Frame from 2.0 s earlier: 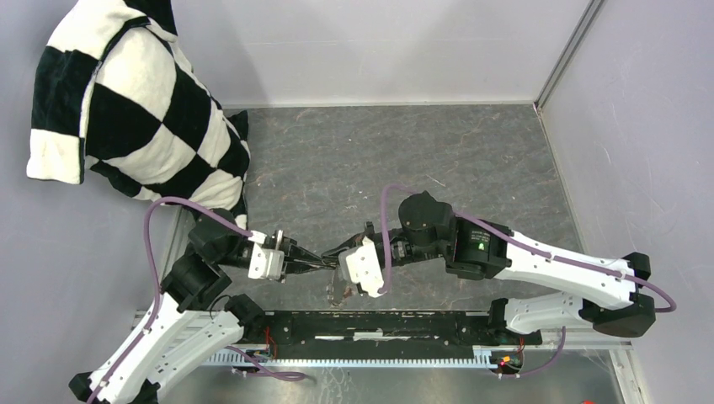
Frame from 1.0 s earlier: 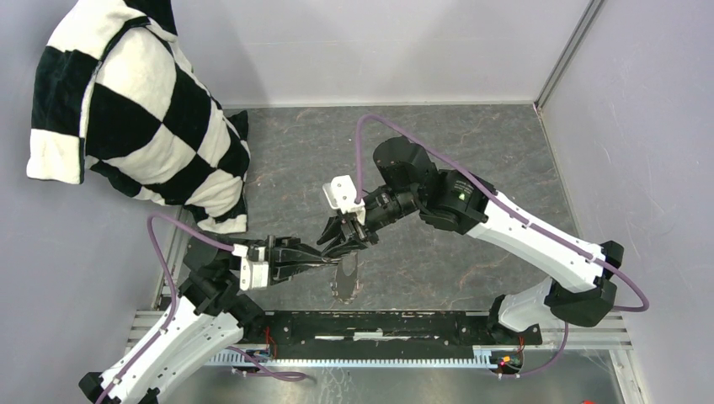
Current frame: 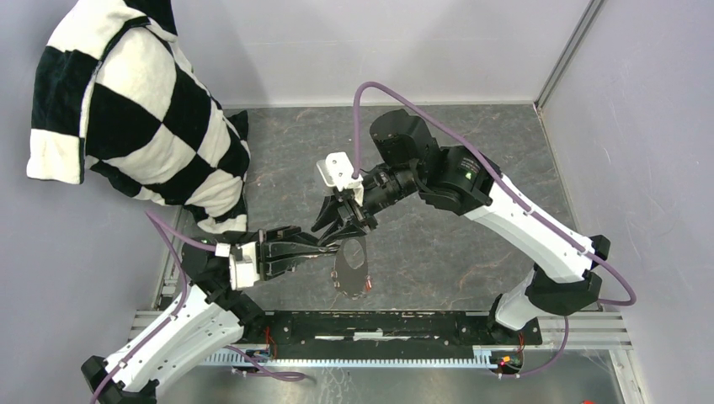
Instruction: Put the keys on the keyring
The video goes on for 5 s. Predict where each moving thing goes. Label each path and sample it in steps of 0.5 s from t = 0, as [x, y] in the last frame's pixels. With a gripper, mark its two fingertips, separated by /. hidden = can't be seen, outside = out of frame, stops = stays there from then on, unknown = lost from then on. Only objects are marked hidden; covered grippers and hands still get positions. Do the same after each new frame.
metal keyring plate with small rings: [351, 268] [349, 269] [347, 272] [345, 273] [344, 271] [343, 270] [342, 270] [341, 269] [343, 258] [345, 246] [347, 248]
black-headed key: [330, 249] [328, 254] [327, 257] [326, 257] [326, 257] [325, 256] [324, 256] [324, 255] [325, 238] [327, 231] [328, 232]
key with red tag: [368, 283] [366, 285] [361, 287] [358, 288] [356, 287] [355, 287] [355, 288] [354, 289] [353, 285] [355, 269] [359, 265]
robot's left gripper: [342, 249]/[342, 249] [340, 254]/[340, 254] [340, 257]/[340, 257] [339, 256]/[339, 256] [339, 254]/[339, 254] [338, 252]/[338, 252] [338, 252]/[338, 252] [336, 255]/[336, 255] [336, 230]/[336, 230] stops
robot's right gripper: [316, 242]/[312, 231] [315, 247]/[310, 234] [316, 249]/[310, 233] [316, 248]/[310, 230] [317, 247]/[308, 224] [317, 244]/[307, 217] [318, 245]/[308, 218] [317, 244]/[305, 216] [345, 225]/[338, 196] [336, 226]/[333, 209] [334, 229]/[332, 211]

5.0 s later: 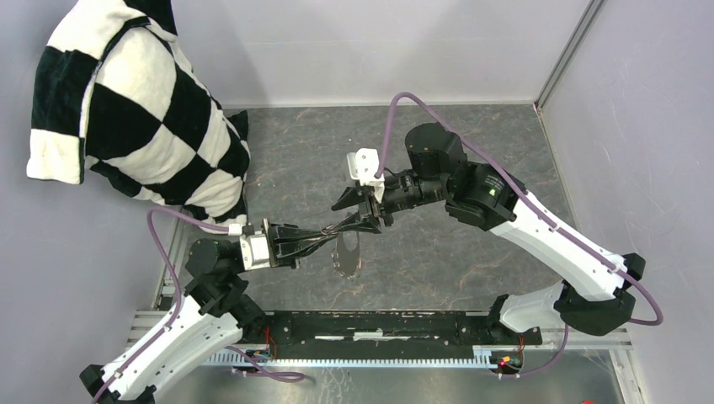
metal keyring plate with small rings: [347, 248] [348, 244] [349, 242] [351, 241] [347, 243] [341, 248] [342, 248] [343, 254] [350, 272] [351, 263] [348, 264]
black-headed key: [328, 232] [328, 230] [329, 228] [329, 226] [328, 221] [327, 213] hidden hidden hidden hidden hidden
key with red tag: [359, 264] [359, 262] [360, 260] [362, 258] [360, 260] [356, 262] [340, 263] [332, 274] [349, 290] [359, 279] [355, 279]
robot's left gripper: [340, 230]/[340, 230] [339, 228]/[339, 228] [339, 226]/[339, 226] [341, 225]/[341, 225] [342, 224]/[342, 224] [337, 220]/[341, 233] [330, 233]/[334, 249] [333, 232]/[336, 254] [339, 252]/[338, 261] [336, 253]/[336, 254] [333, 245]/[333, 249]
robot's right gripper: [335, 228]/[332, 210] [339, 228]/[336, 211] [336, 230]/[333, 216] [334, 225]/[334, 225] [334, 225]/[334, 225] [338, 228]/[338, 228] [345, 227]/[345, 227] [343, 240]/[343, 240] [341, 252]/[341, 252] [340, 245]/[340, 245] [339, 242]/[339, 242]

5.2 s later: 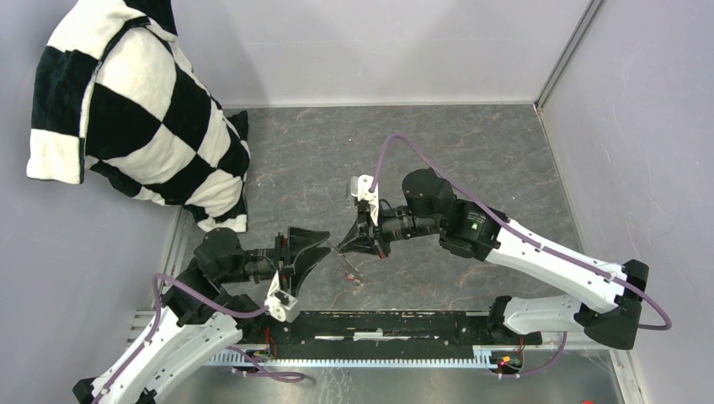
black-headed key: hidden hidden [331, 249] [332, 258] [339, 262] [336, 257] [336, 256] [334, 257] stops
key with red tag: [353, 279] [338, 292] [344, 282] [353, 268] [354, 288] [343, 275] [343, 277] [355, 294] [354, 287] [354, 280] [344, 283]
robot's left gripper: [331, 236]/[331, 249] [335, 256]/[333, 261] [330, 262]/[330, 262] [330, 252]/[329, 256] [337, 248]/[337, 255] [336, 239]/[337, 250] [338, 243]/[339, 255] [340, 248]/[340, 254] [341, 255]/[341, 255] stops

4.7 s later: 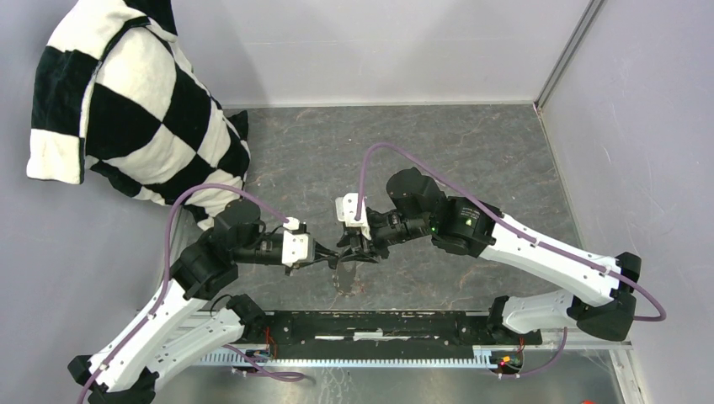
key with red tag: [353, 282] [337, 283] [340, 285] [342, 283] [347, 283] [342, 285] [350, 282] [344, 280] stops

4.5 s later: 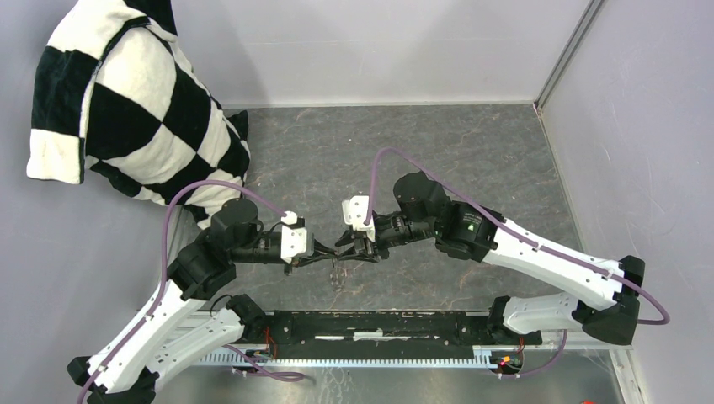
key with red tag: [340, 281] [343, 279] [346, 277] [343, 276] [339, 277] [345, 275] [350, 280] [345, 289] [351, 285] [358, 281] [346, 284]
robot's left gripper: [337, 255]/[337, 255] [337, 255]/[337, 255] [335, 250]/[335, 263] [334, 242]/[335, 256] [333, 247]/[333, 254] [332, 253]/[332, 254] [331, 251]/[331, 251] [334, 251]/[334, 252] [335, 246]/[334, 262] [335, 237]/[335, 254] [339, 251]/[338, 260]
robot's right gripper: [337, 257]/[336, 246] [334, 256]/[333, 250] [336, 248]/[336, 248] [336, 250]/[336, 250] [335, 249]/[335, 249] [335, 248]/[335, 248] [336, 247]/[336, 247] [337, 244]/[337, 244] [344, 236]/[344, 236] [347, 248]/[347, 248] [340, 252]/[340, 252]

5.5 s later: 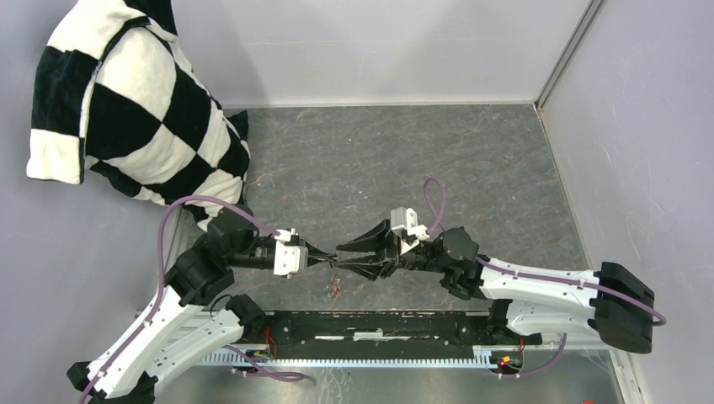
metal keyring plate with small rings: [335, 276] [337, 273] [336, 275] [334, 275] [333, 272] [339, 262] [347, 259] [342, 259] [331, 253] [350, 251] [336, 251]
black-headed key: [331, 261] [329, 261] [325, 260] [326, 259] [327, 258] [331, 253] [334, 246] [333, 241] stops
key with red tag: [335, 289] [345, 286] [345, 280] [335, 281] [335, 280] [347, 275] [365, 279] [356, 275] [328, 259] [371, 268] hidden
robot's left gripper: [337, 258]/[337, 258] [335, 260]/[335, 260] [332, 259]/[332, 259] [332, 257]/[332, 257] [333, 255]/[333, 255] [331, 242]/[330, 258] [339, 231]/[340, 249] [342, 233]/[343, 249] [328, 221]/[331, 237] [333, 226]/[334, 229] [332, 239]/[332, 240]
robot's right gripper: [335, 262]/[336, 247] [327, 246]/[326, 228] [331, 257]/[330, 247] [331, 258]/[330, 246] [330, 252]/[330, 252] [342, 248]/[342, 248] [338, 241]/[338, 241] [337, 237]/[337, 237] stops

